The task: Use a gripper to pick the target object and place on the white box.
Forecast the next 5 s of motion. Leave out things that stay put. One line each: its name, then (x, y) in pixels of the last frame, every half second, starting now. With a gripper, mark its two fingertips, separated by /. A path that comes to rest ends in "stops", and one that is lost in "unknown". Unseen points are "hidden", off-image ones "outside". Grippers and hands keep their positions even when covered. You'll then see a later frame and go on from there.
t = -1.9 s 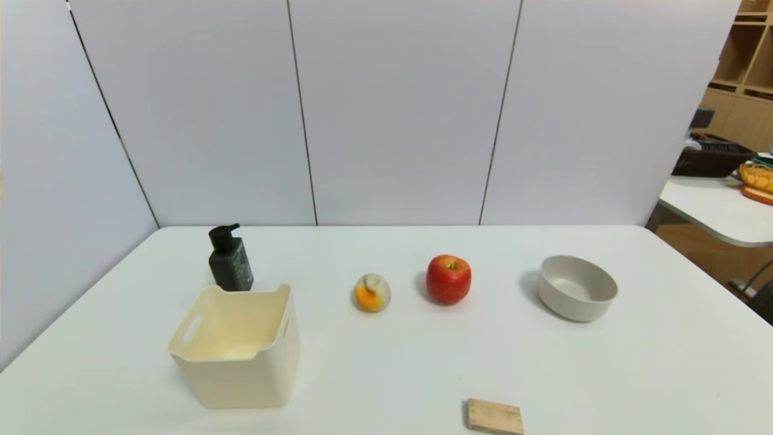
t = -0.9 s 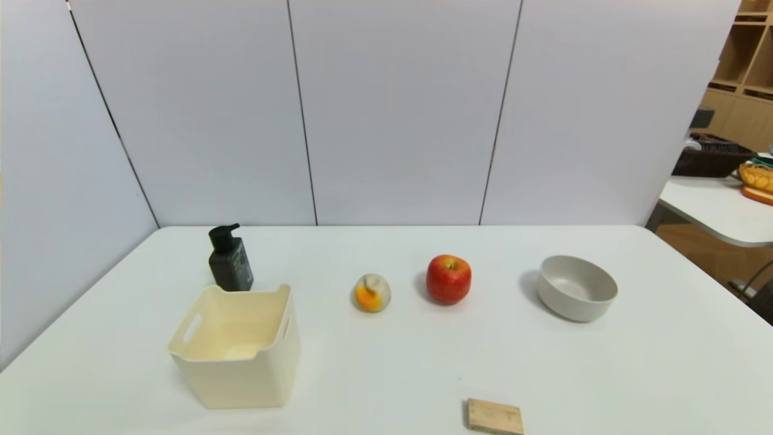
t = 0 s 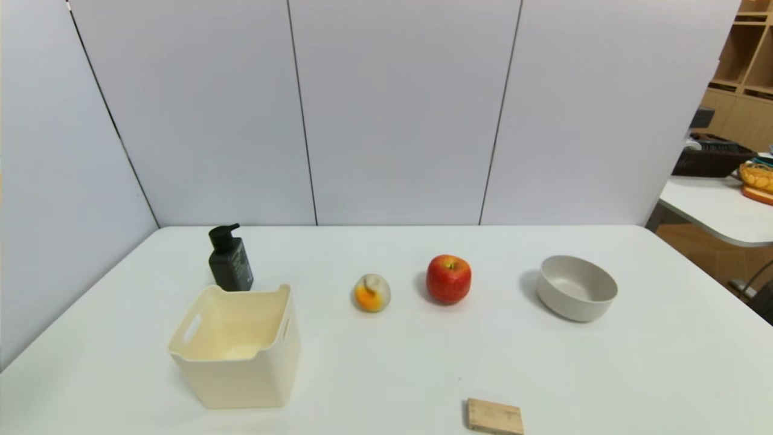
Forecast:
robot's left gripper: outside outside (145, 174)/(208, 172) (158, 220)/(218, 219) (171, 252)/(228, 251) (182, 258)/(236, 257) (190, 259)/(241, 259) (189, 265)/(240, 265) (189, 267)/(240, 268) (197, 265)/(236, 266) (209, 265)/(227, 266)

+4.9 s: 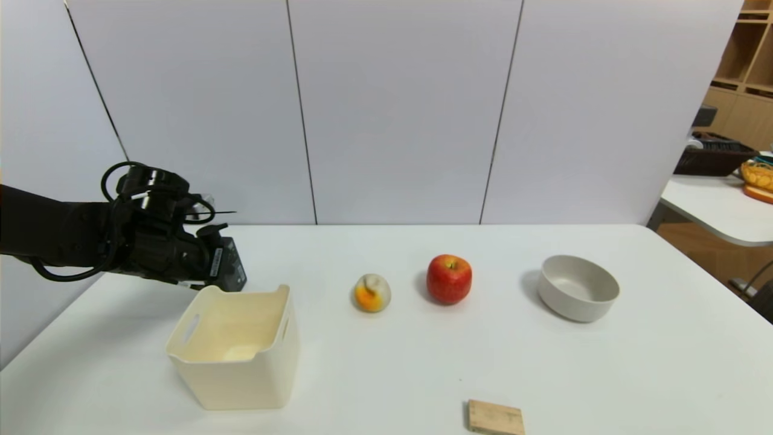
black pump bottle: (222, 262) (222, 262) (216, 252) (203, 197) (192, 132) (180, 104) (161, 166) (184, 204) (204, 243) (210, 278) (222, 288)
robot's left gripper: (209, 265)/(227, 266) (209, 267)/(226, 267) (202, 254)/(220, 254) (192, 208)/(211, 208) (180, 138)/(200, 138) (169, 84)/(192, 83) (140, 174)/(163, 176) (156, 210)/(178, 214) (192, 237)/(213, 242) (197, 273)/(217, 279) (205, 281)/(225, 287)

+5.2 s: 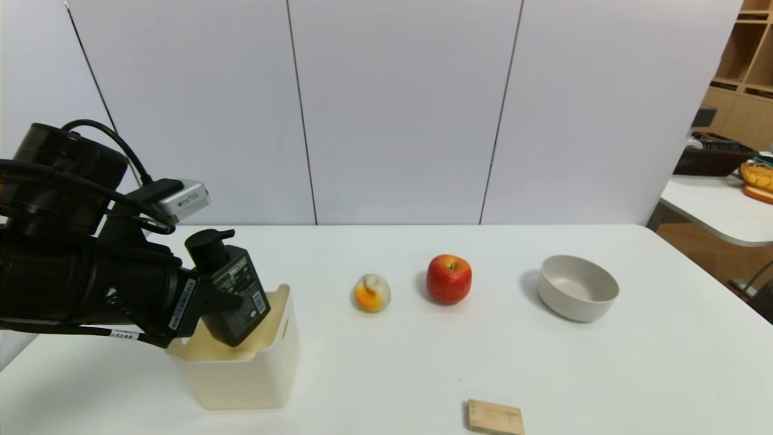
black pump bottle: (228, 290) (235, 308) (262, 323) stops
robot's left gripper: (215, 283)/(234, 290) (218, 300)/(238, 307) (217, 296)/(251, 309) (210, 292)/(258, 311) (183, 215)/(244, 229) (65, 83)/(149, 87) outside outside outside outside outside

